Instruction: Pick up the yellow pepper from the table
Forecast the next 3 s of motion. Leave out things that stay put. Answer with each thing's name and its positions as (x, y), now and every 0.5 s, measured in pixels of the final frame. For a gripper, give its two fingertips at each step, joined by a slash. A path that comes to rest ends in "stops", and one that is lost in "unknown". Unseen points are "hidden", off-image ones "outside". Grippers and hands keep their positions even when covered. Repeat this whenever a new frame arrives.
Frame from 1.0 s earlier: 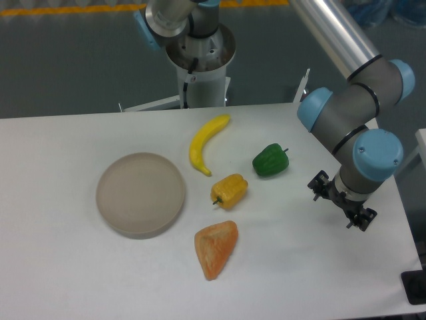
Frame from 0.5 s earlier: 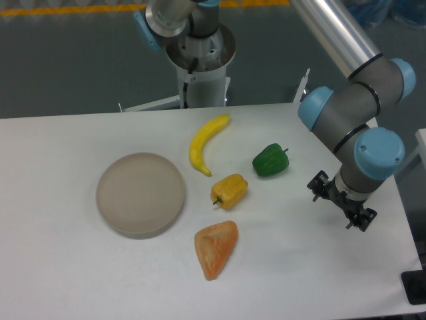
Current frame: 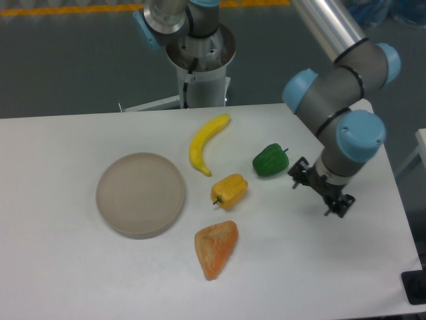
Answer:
yellow pepper: (230, 191) (230, 191) (230, 191) (228, 192) (226, 194) (239, 197) (280, 211)
gripper: (329, 210)/(300, 186) (284, 212)/(254, 190) (252, 198)/(225, 176) (244, 199)/(218, 178) (233, 200)/(220, 190) (244, 198)/(239, 195) (286, 213)/(282, 211)

